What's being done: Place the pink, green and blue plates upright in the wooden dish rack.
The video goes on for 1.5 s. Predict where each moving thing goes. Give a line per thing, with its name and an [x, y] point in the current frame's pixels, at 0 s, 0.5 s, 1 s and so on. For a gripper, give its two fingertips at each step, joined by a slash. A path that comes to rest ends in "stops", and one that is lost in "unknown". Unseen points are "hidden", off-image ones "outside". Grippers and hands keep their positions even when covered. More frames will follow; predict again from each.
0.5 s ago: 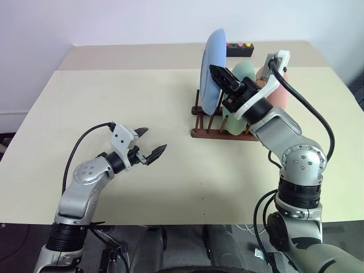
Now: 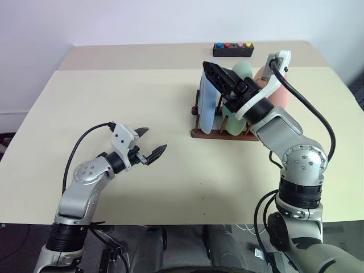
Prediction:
right gripper: [204, 62]/[209, 64] [242, 91]/[254, 88] [280, 120]/[299, 111] [293, 143]/[315, 131]

